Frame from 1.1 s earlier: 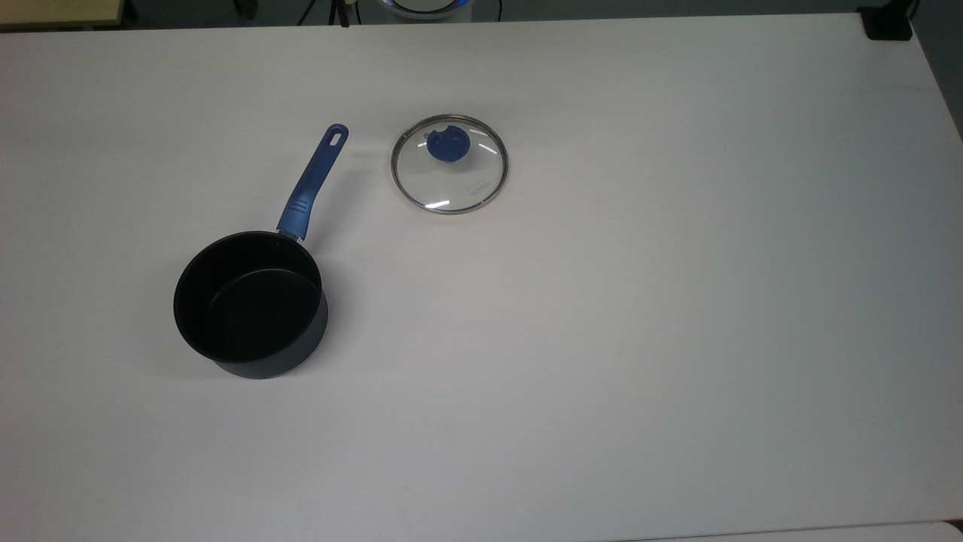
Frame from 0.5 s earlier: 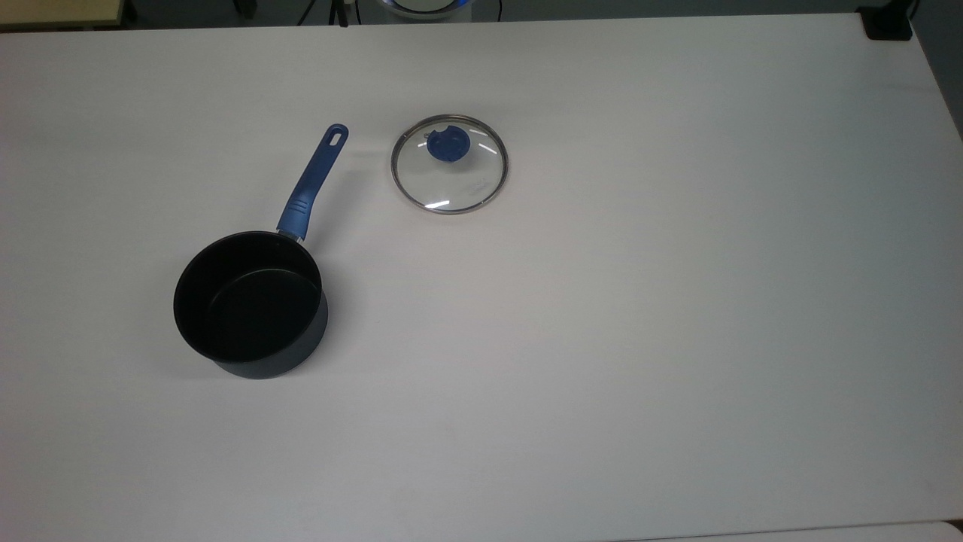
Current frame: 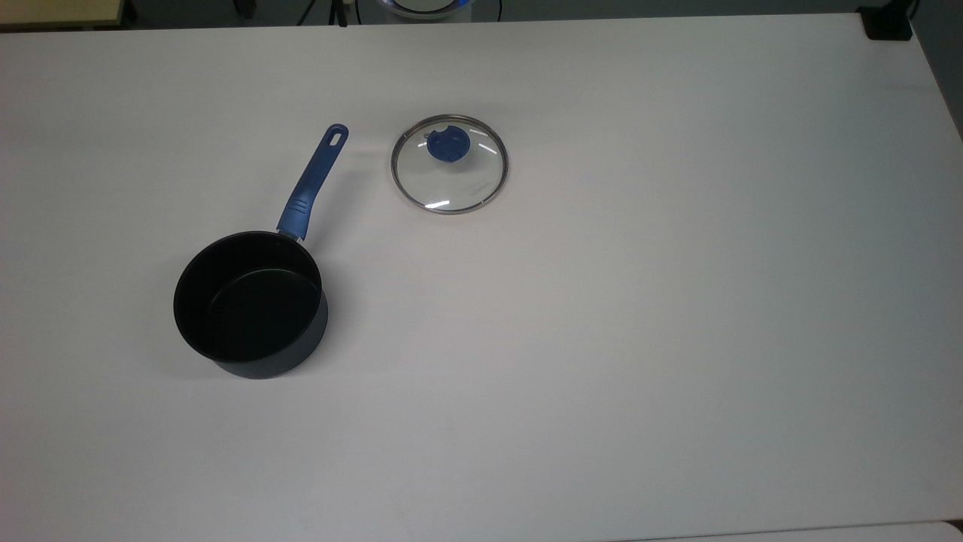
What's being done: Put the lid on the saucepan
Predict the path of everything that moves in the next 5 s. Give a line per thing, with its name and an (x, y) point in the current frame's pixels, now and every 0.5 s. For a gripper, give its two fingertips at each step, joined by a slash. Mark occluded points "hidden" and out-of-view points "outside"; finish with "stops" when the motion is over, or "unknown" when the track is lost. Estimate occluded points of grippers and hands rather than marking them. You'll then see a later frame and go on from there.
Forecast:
glass lid with blue knob: (450, 163) (450, 163) (450, 163) (450, 163) (451, 163) (454, 161) (450, 148) (440, 117) (362, 128) (269, 203) (249, 269)
gripper: (252, 16)/(338, 22) (274, 31)/(352, 16) (370, 79)/(434, 69) (420, 142)/(481, 134) (428, 154)/(483, 148) (436, 156)/(479, 150) (432, 143)/(474, 138) (420, 110)/(466, 103) (357, 96)/(412, 94) (222, 179)/(277, 193) (212, 251)/(260, 272)

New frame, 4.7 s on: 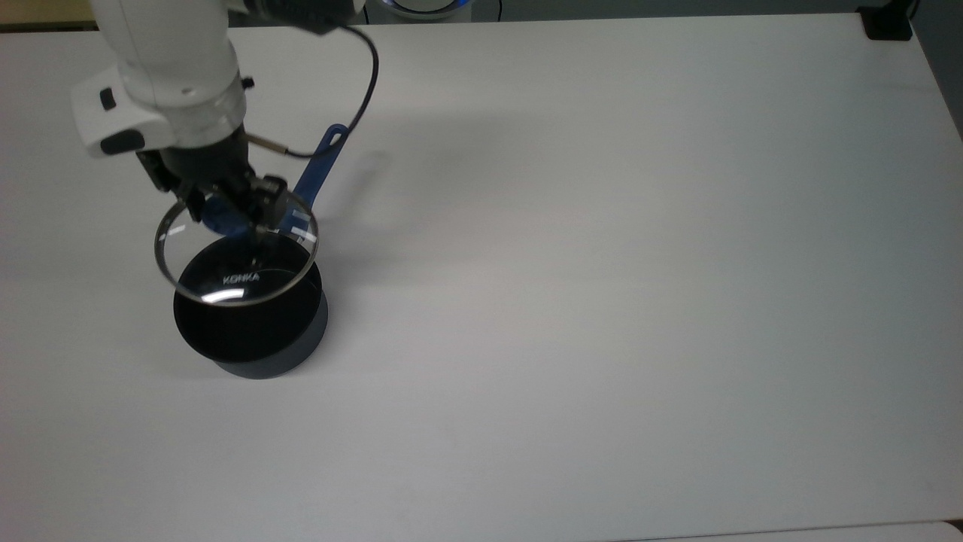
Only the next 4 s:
glass lid with blue knob: (236, 244) (258, 288) (258, 296) (255, 300) (249, 298) (241, 294) stops
gripper: (206, 220)/(258, 238) (229, 267)/(274, 290) (231, 276)/(274, 301) (225, 281)/(268, 307) (219, 280)/(262, 306) (204, 276)/(251, 305) (170, 210)/(235, 252) (235, 79)/(305, 116) (270, 42)/(352, 61)

